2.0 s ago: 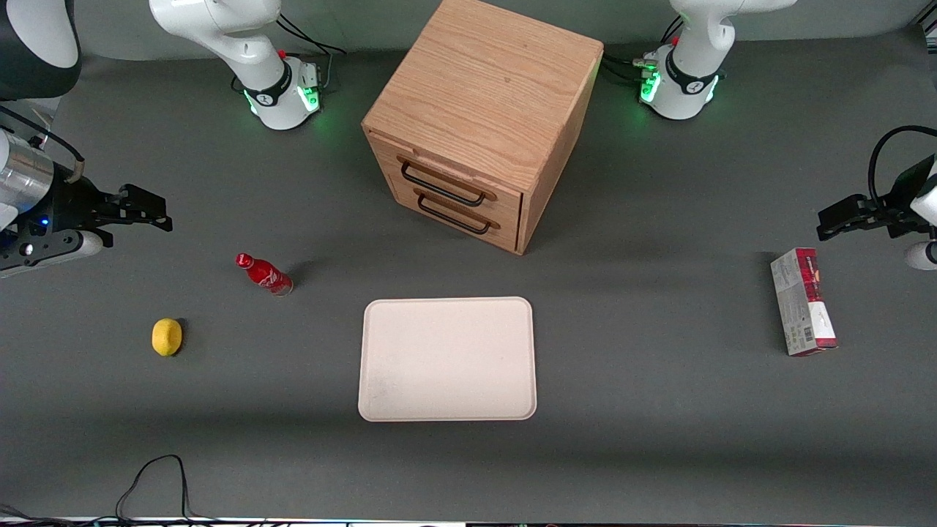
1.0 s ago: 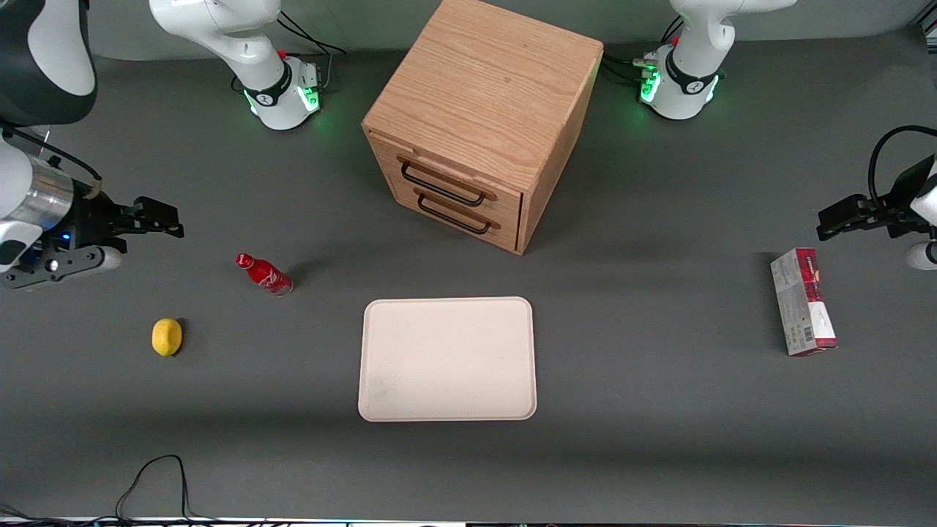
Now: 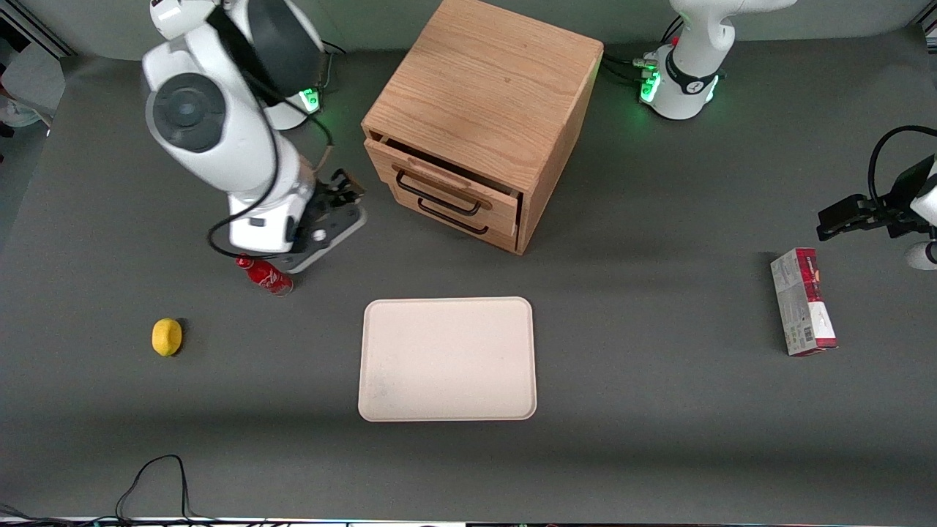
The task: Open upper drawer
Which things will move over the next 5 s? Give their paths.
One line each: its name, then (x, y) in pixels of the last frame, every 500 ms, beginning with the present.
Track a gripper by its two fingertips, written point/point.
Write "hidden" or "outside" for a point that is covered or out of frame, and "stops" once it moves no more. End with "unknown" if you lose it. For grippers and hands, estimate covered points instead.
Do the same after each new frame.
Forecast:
wooden upper drawer with black handle: (467, 135) (466, 137) (466, 138) (466, 138) (466, 138) (466, 138) (465, 139) (464, 141) (461, 146) (457, 153) (451, 165)
gripper: (309, 242)/(352, 210) (367, 248)/(400, 209) (390, 249)/(418, 208) (408, 246)/(432, 205) (416, 247)/(440, 206) (418, 248)/(441, 208) (423, 246)/(446, 206) (420, 249)/(444, 209) (417, 254)/(441, 215) (410, 260)/(435, 222) (399, 270)/(425, 233)

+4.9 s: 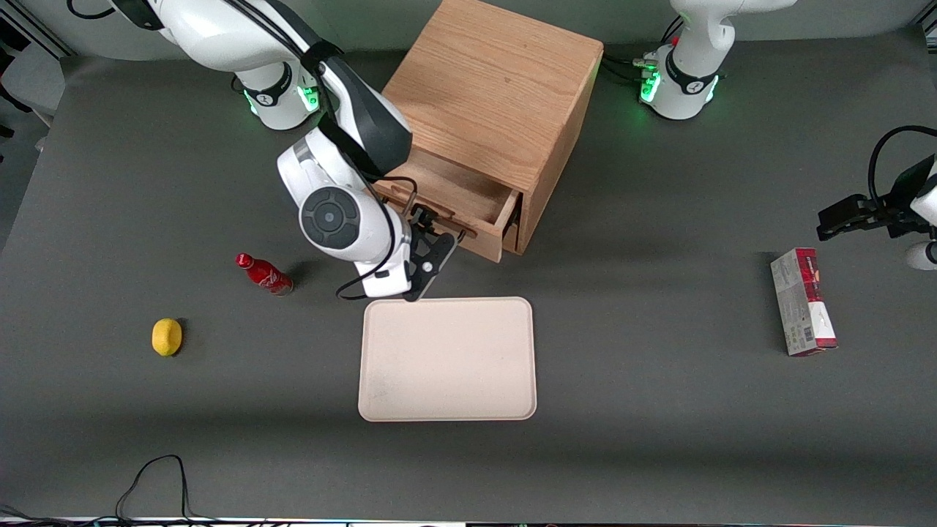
wooden upper drawer with black handle: (452, 162) (443, 179) (440, 186) (436, 194) (432, 202) (428, 209) (424, 217) (420, 224) (417, 230) stops
gripper: (403, 268)/(429, 230) (380, 283)/(408, 246) (374, 290)/(404, 255) (371, 299)/(400, 263) (364, 309)/(395, 274) (361, 319)/(392, 285) (360, 328)/(391, 293) (350, 341)/(383, 307) (347, 347)/(381, 313) (345, 350)/(380, 316) (342, 352)/(376, 319)

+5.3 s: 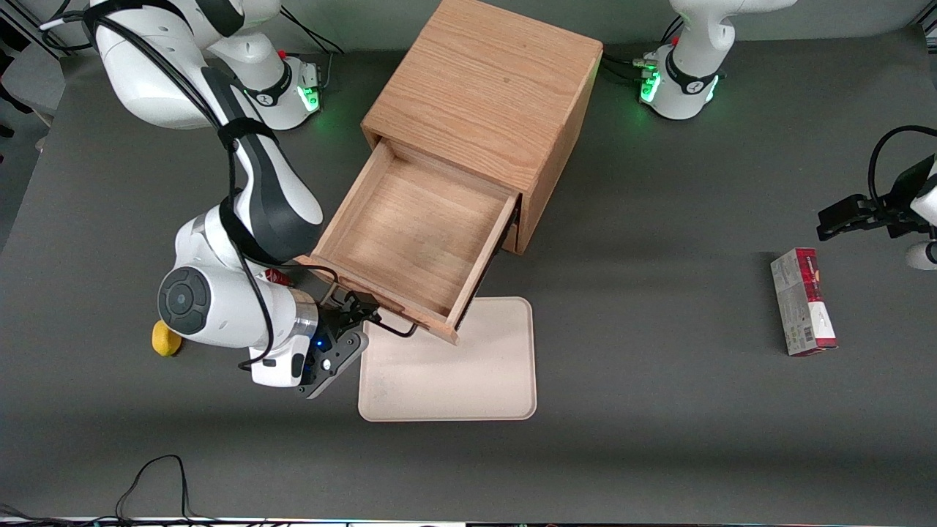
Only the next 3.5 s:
gripper: (342, 352)/(377, 319) (319, 349)/(356, 311) (247, 329)/(288, 295) (189, 285)/(237, 269) (169, 279)/(218, 265) (147, 258)/(196, 247) (140, 255)/(190, 243) (133, 251)/(185, 239)

